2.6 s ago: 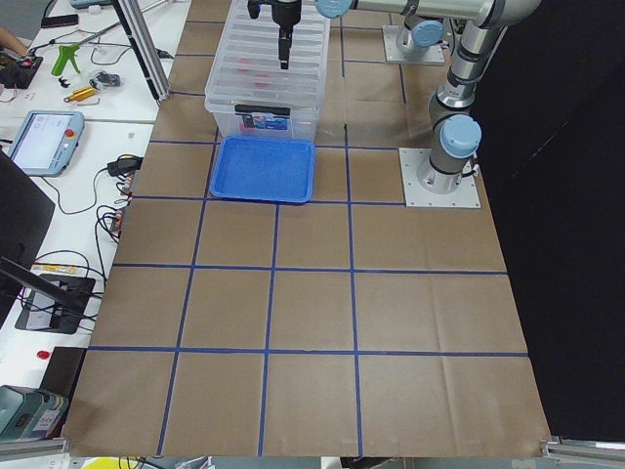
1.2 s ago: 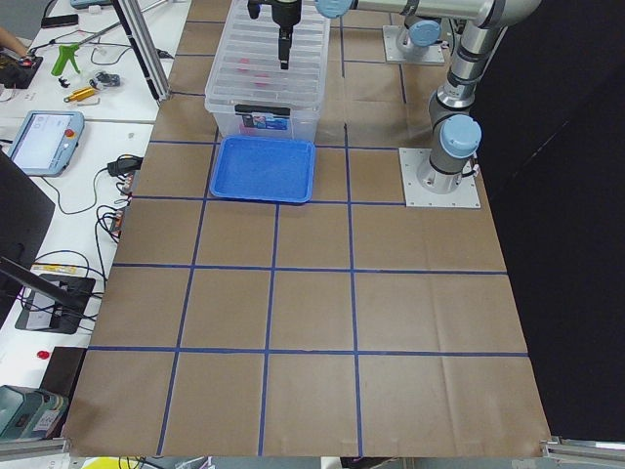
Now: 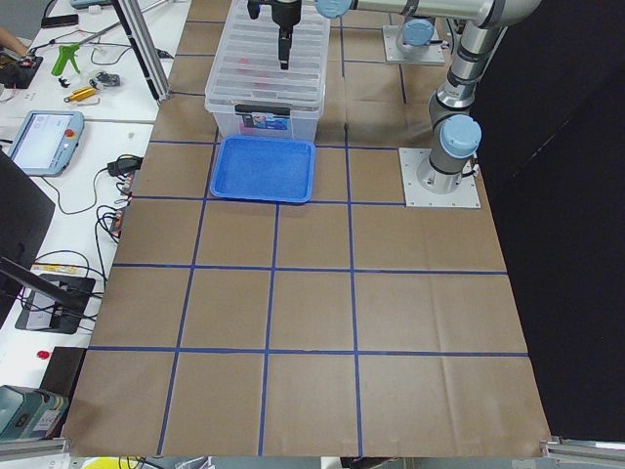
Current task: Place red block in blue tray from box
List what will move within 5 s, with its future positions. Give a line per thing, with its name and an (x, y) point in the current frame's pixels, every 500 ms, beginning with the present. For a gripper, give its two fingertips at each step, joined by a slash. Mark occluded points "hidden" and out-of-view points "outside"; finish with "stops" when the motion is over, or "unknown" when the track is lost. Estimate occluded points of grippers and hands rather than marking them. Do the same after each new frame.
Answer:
clear ribbed box lid: (270, 47) (273, 39) (275, 31) (277, 23) (278, 17) stops
robot's left gripper: (285, 69)/(288, 50) (285, 69)/(288, 50) (285, 69)/(288, 50) (285, 69)/(288, 50) (283, 74)/(297, 58) (277, 80)/(301, 70) (269, 82)/(297, 82) (262, 83)/(288, 85) (262, 98)/(286, 99) (264, 110)/(287, 111) (267, 120)/(288, 120)
robot's right gripper: (303, 4)/outside (302, 1)/outside outside outside outside outside outside outside outside stops

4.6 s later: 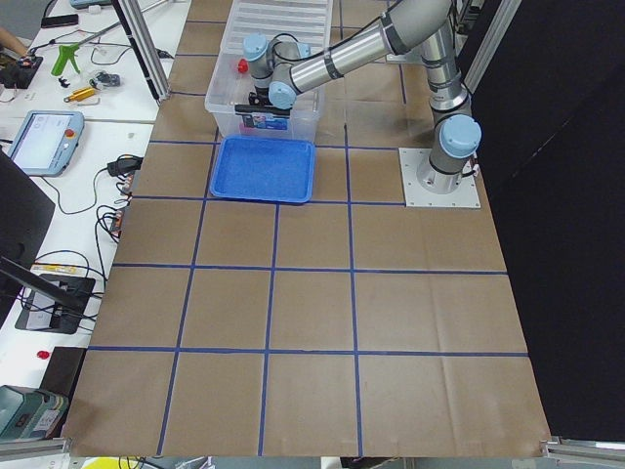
red block: hidden hidden hidden (266, 103) (264, 127) (263, 151) (264, 164) (267, 168) (271, 172) stops
clear ribbed box lid: (279, 16) (279, 16) (279, 16) (279, 16) (279, 16) (279, 16) (279, 17) (278, 19) (277, 21) (275, 27) (274, 34)
robot's left gripper: (265, 113)/(287, 113) (267, 121)/(287, 122) (269, 117)/(278, 118) (264, 93)/(273, 94) (253, 104)/(263, 105) (255, 151)/(265, 152) (263, 170)/(272, 171) (267, 174)/(277, 175) (257, 165)/(281, 168) (259, 127)/(287, 128) (267, 95)/(296, 98)

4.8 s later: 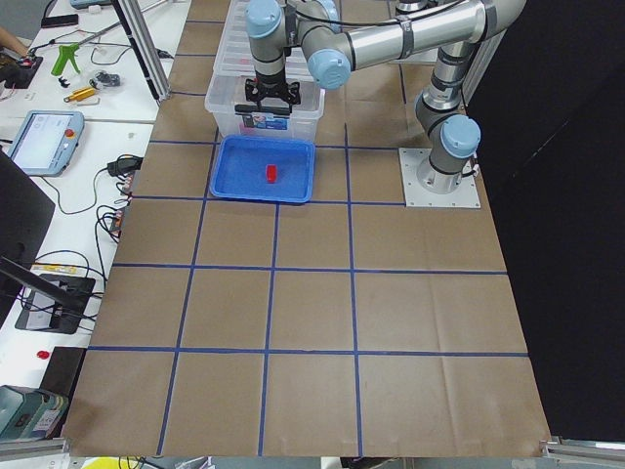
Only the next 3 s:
clear ribbed box lid: (274, 31) (273, 37) (272, 42) (271, 44) stops
robot's left gripper: (263, 107)/(291, 109) (272, 91)/(301, 92) (277, 82)/(304, 72) (286, 71)/(306, 55) (294, 71)/(303, 52) stops

